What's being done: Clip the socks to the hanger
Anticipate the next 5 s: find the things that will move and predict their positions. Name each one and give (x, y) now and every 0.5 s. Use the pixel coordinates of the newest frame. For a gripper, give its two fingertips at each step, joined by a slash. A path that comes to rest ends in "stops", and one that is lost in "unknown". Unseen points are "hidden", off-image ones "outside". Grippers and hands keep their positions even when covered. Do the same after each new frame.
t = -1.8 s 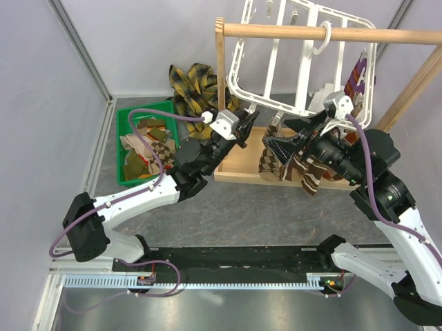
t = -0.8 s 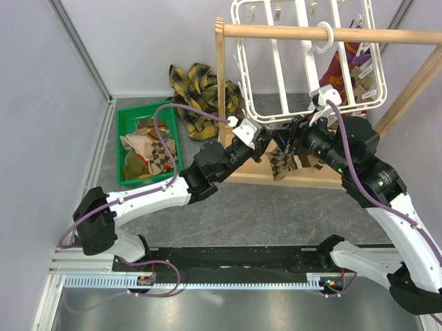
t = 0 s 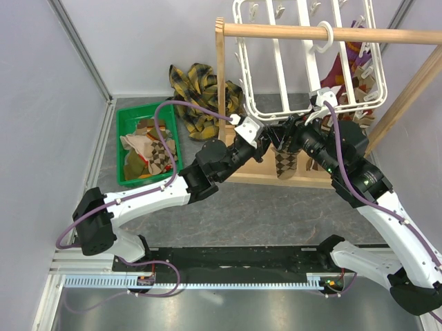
robot's left gripper: (275, 129)/(278, 131) (276, 130)/(279, 132) (267, 131)/(279, 140) (208, 137)/(226, 146) (152, 155)/(168, 155) (146, 159)/(156, 152) (143, 158)/(150, 150) (148, 154)/(153, 148) (144, 141)/(150, 135) (142, 156)/(148, 147) (144, 156)/(150, 147)
robot's right gripper: (267, 126)/(280, 122) (270, 124)/(276, 122) (275, 122)/(276, 121) (276, 122)/(277, 122) (276, 123)/(277, 123) (275, 123)/(276, 123) stops

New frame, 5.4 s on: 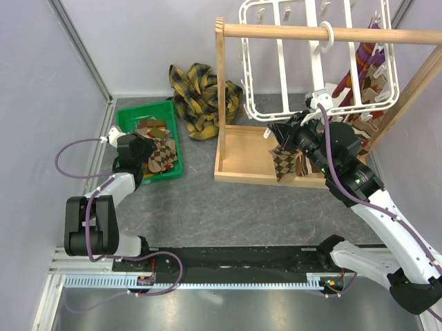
white plastic clip hanger: (316, 57) (316, 57) (316, 57) (316, 57) (316, 57) (315, 57) (314, 58) (312, 58) (304, 60) stops
brown argyle sock: (160, 150) (160, 150) (160, 150) (159, 150) (158, 136) (174, 128) (217, 167) (231, 171) (237, 171) (239, 167) (241, 163)
robot's left gripper: (145, 148)/(151, 140) (146, 144)/(153, 137) (149, 153)/(155, 147) (151, 146)/(151, 146) (146, 113)/(146, 113) (169, 103)/(169, 103) (222, 147)/(222, 147) (238, 160)/(238, 160) (244, 153)/(244, 153) (248, 144)/(248, 144) (250, 143)/(250, 143)
robot's right gripper: (272, 123)/(273, 123) (272, 123)/(273, 123) (272, 123)/(273, 123) (272, 123)/(273, 123) (271, 123)/(273, 123) (269, 123)/(270, 123) (267, 123)/(268, 123) (264, 124)/(265, 123) (259, 128)/(260, 127) stops

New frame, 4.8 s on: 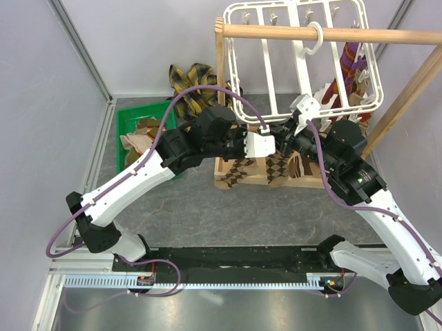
white plastic clip hanger: (303, 61) (303, 61) (303, 60) (302, 59) (296, 61) (297, 60) (308, 57) (327, 52) (317, 59) (313, 73) (311, 66)
brown argyle sock: (240, 164) (242, 161) (243, 160) (243, 158) (256, 153) (255, 152) (264, 151) (280, 150) (297, 160) (316, 164) (283, 146)
robot's left gripper: (250, 144)/(250, 144) (250, 143)/(250, 143) (251, 139)/(251, 139) (252, 138)/(252, 138) (249, 130)/(252, 142) (210, 125)/(225, 149) (186, 132)/(206, 150) (172, 127)/(194, 140) (165, 124)/(188, 136) (168, 125)/(190, 136) (170, 126)/(192, 137)
robot's right gripper: (261, 129)/(261, 127) (262, 129)/(263, 128) (262, 129)/(262, 128) (257, 139)/(264, 130) (259, 149)/(275, 130) (269, 136)/(290, 124) (289, 116)/(317, 117) (330, 109)/(359, 118) (351, 114)/(382, 125) (354, 117)/(389, 125) (363, 126)/(400, 129)

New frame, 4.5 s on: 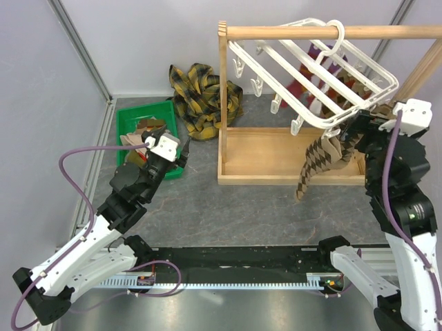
white plastic clip hanger: (314, 73) (311, 66) (310, 60) (314, 61) stops
brown argyle sock: (315, 163) (282, 146) (253, 132) (250, 133) (252, 129) (260, 141) (263, 144) (273, 154) (277, 156) stops
robot's left gripper: (168, 125)/(190, 136) (170, 126)/(192, 137) (179, 126)/(200, 139) (212, 108)/(229, 123) (243, 99)/(256, 114) (248, 110)/(260, 128) (237, 98)/(250, 113) (247, 92)/(257, 106) (260, 101)/(267, 113) (262, 108)/(271, 123) (261, 105)/(270, 119)
robot's right gripper: (355, 117)/(390, 125) (361, 127)/(398, 130) (307, 146)/(334, 130) (291, 155)/(311, 136) (286, 159)/(306, 138) stops

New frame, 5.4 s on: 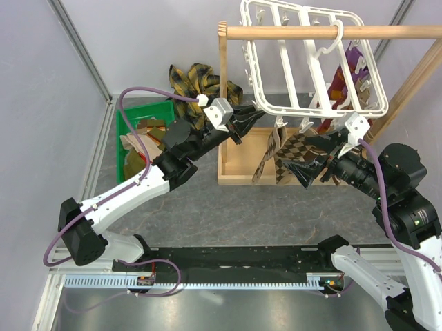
white plastic clip hanger: (312, 61) (316, 62) (316, 60) (315, 62) (315, 64) (319, 65) (322, 66) (325, 67) (328, 67) (330, 67) (334, 67)
brown argyle sock: (271, 152) (280, 161) (297, 165) (291, 170) (296, 167) (298, 166) (299, 165) stops
robot's left gripper: (263, 107)/(264, 109) (273, 116)/(274, 117) (285, 130)/(286, 132) (289, 135)/(291, 137) (291, 137)/(292, 138) (291, 143)/(293, 144) (295, 145)/(297, 147) (296, 145)/(298, 147) (290, 149)/(300, 164) (228, 146)/(245, 160) (143, 147)/(162, 144)
robot's right gripper: (285, 160)/(305, 138) (282, 160)/(300, 138) (276, 147)/(295, 134) (281, 144)/(296, 138) (286, 146)/(301, 139) (291, 137)/(309, 129) (289, 138)/(305, 129) (291, 137)/(297, 133) (297, 132)/(297, 132) stops

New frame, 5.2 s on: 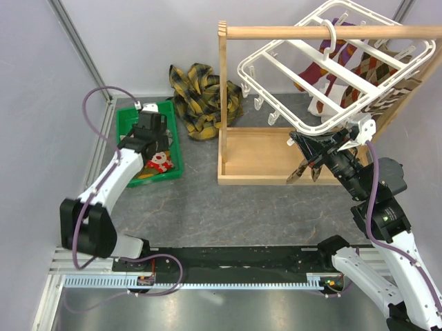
red and beige Christmas sock: (149, 153) (149, 153) (149, 153) (150, 152) (153, 149) (160, 144) (197, 144) (244, 146) (262, 145) (267, 143) (269, 141)
robot's left gripper: (146, 146)/(162, 144) (157, 155)/(165, 157) (161, 161)/(166, 163) (163, 163)/(163, 163) (156, 141)/(156, 141) (161, 130)/(161, 130) (200, 141)/(200, 141) (249, 145)/(249, 145) (267, 139)/(267, 139) (271, 136)/(271, 136) (271, 135)/(271, 135)
robot's right gripper: (296, 130)/(296, 130) (296, 130)/(296, 130) (297, 130)/(297, 130) (298, 130)/(298, 130) (298, 130)/(298, 130) (295, 131)/(295, 131) (293, 130)/(293, 130) (288, 130)/(288, 130) stops

